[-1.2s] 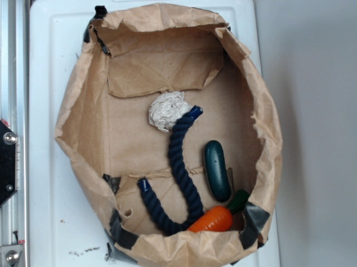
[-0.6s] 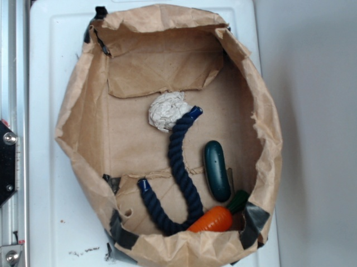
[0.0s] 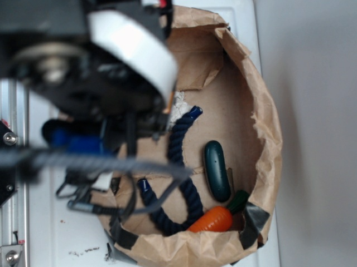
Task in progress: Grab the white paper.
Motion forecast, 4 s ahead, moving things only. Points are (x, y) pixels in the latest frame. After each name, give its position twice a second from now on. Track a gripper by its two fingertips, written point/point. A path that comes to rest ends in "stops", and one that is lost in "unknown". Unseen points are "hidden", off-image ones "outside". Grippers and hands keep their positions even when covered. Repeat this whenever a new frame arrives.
crumpled white paper ball: (169, 111) (169, 111) hidden hidden hidden hidden hidden hidden (224, 50)
black robot gripper: (84, 136)/(137, 131) (140, 98)/(189, 102) (144, 106)/(192, 111) (148, 108)/(189, 114) (156, 110)/(182, 115) (152, 109)/(179, 113) (127, 107)/(154, 112) (155, 82)/(185, 88) (210, 46)/(243, 53)

